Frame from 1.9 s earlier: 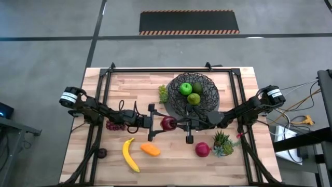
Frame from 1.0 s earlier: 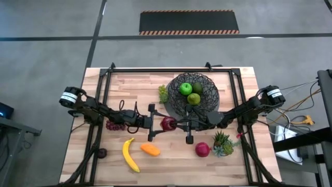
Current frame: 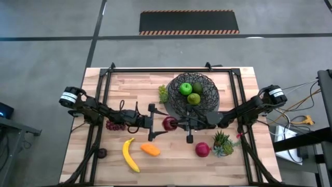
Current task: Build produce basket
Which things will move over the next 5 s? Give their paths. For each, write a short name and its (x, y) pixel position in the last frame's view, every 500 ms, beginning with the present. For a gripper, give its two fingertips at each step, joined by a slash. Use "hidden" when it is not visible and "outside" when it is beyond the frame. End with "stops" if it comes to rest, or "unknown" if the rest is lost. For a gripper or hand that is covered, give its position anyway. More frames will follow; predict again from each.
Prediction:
red apple: (170, 124) (174, 119) (182, 108) (205, 96) (208, 96) (208, 96) stops
robot's left gripper: (169, 116)/(168, 131) (169, 114)/(169, 129) (169, 114)/(169, 129) (168, 112)/(168, 128) (167, 111)/(168, 127) (167, 111)/(168, 127) (167, 111)/(168, 127) (167, 111)/(168, 127) (163, 102)/(167, 117) stops
robot's right gripper: (172, 123)/(172, 123) (175, 119)/(175, 119) (181, 107)/(181, 107) (207, 91)/(207, 91) (208, 93)/(208, 93) (208, 93)/(208, 93) (207, 93)/(207, 93) (205, 93)/(208, 92) (203, 92)/(206, 90) (203, 93)/(203, 93) (192, 104)/(192, 104)

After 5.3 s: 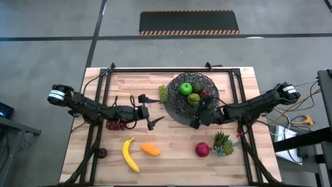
orange papaya: (150, 150) (150, 150) (150, 150) (150, 150) (150, 150) (150, 150) (150, 150) (150, 151) (151, 150) (157, 143) (164, 132)
robot's left gripper: (161, 101)/(165, 116) (159, 97)/(164, 111) (161, 101)/(165, 115) (160, 123)/(158, 137) (153, 143)/(148, 157) (152, 146)/(147, 158) (153, 147)/(148, 159) (152, 148)/(148, 158) (152, 149)/(149, 156) (157, 138)/(155, 145) (166, 128)/(165, 136)
robot's right gripper: (188, 107)/(188, 107) (180, 117)/(180, 117) (181, 118)/(181, 118) (182, 118)/(182, 118) (182, 118)/(182, 118) (182, 118)/(182, 118) (182, 118)/(182, 118) (182, 118)/(182, 118) (182, 118)/(182, 118) (182, 118)/(182, 118) (180, 121)/(180, 121)

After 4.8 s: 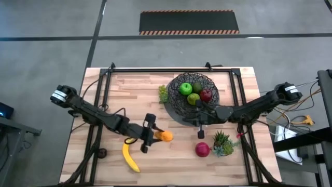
orange papaya: (164, 136) (165, 127) (164, 124) (164, 122) (165, 120) (165, 120) (165, 119) (167, 116) (176, 108) (191, 101) (187, 104)
robot's left gripper: (164, 132)/(163, 140) (164, 123)/(163, 131) (162, 120)/(162, 128) (162, 118)/(163, 126) (162, 118)/(163, 126) (162, 117)/(163, 125) (162, 115)/(164, 126) (163, 114)/(164, 127) (161, 111)/(163, 124) stops
robot's right gripper: (182, 120)/(182, 120) (176, 121)/(176, 121) (177, 124)/(177, 115) (166, 128)/(166, 115) (164, 122)/(164, 116) (164, 122)/(164, 116) (164, 121)/(164, 116) (164, 119)/(164, 114) (173, 108)/(174, 103) (187, 100)/(190, 96) (186, 99)/(190, 93)

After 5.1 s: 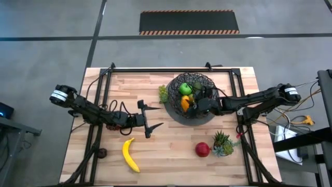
yellow banana: (129, 156) (129, 156) (129, 156) (129, 156) (129, 156) (129, 156) (129, 156) (129, 157) (129, 158) (132, 155) (148, 139)
robot's left gripper: (161, 109)/(163, 123) (160, 108)/(163, 121) (158, 104)/(163, 117) (158, 100)/(163, 112) (162, 104)/(166, 117) (156, 128)/(161, 136) (127, 152)/(139, 154) (120, 152)/(132, 153) (122, 152)/(130, 153) (132, 146)/(135, 148) (158, 123)/(159, 128)
robot's right gripper: (185, 99)/(190, 93) (186, 98)/(191, 92) (182, 112)/(184, 106) (184, 117)/(185, 112) (184, 117)/(185, 114) (185, 116)/(185, 112) (186, 117)/(186, 112) stops

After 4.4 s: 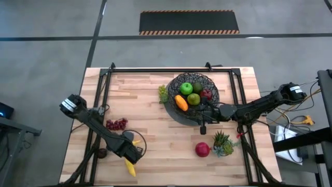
yellow banana: (129, 158) (145, 142) (160, 126) (168, 124) (168, 125) (168, 125) (168, 125) (168, 126) (170, 123) (178, 108) (193, 93)
robot's left gripper: (127, 152)/(130, 153) (154, 124)/(155, 129) (165, 113)/(166, 118) (169, 118)/(170, 123) (169, 116)/(169, 121) (169, 116)/(170, 121) (169, 116)/(170, 121) (169, 116)/(170, 122) (168, 113)/(169, 123) (164, 108)/(166, 118) (164, 108)/(165, 118)
robot's right gripper: (186, 117)/(186, 112) (187, 119)/(187, 112) (184, 120)/(184, 110) (173, 123)/(173, 113) (176, 120)/(176, 110) (172, 123)/(172, 114) (168, 124)/(168, 116) (168, 122)/(168, 118) (169, 120)/(169, 115) (177, 102)/(179, 98) (194, 87)/(197, 85)

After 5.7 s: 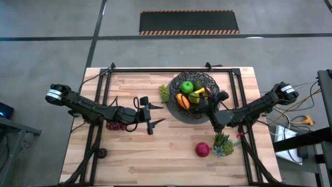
yellow banana: (201, 92) (203, 93) (205, 95) (204, 97) (203, 99) (203, 101) (201, 103) (198, 106) stops
robot's left gripper: (163, 108)/(165, 118) (163, 108)/(165, 118) (163, 108)/(165, 118) (163, 108)/(165, 118) (163, 108)/(165, 118) (163, 109)/(165, 118) (163, 109)/(165, 118) (163, 109)/(165, 118) (163, 98)/(165, 107) (160, 77)/(164, 85) (161, 89)/(163, 97)
robot's right gripper: (200, 90)/(204, 88) (200, 91)/(203, 89) (199, 94)/(201, 91) (198, 95)/(201, 93) (197, 97)/(200, 94) (197, 98)/(201, 94) (196, 98)/(201, 93) (195, 96)/(201, 91) (183, 112)/(184, 108) (195, 67)/(196, 67) (196, 85)/(196, 85)

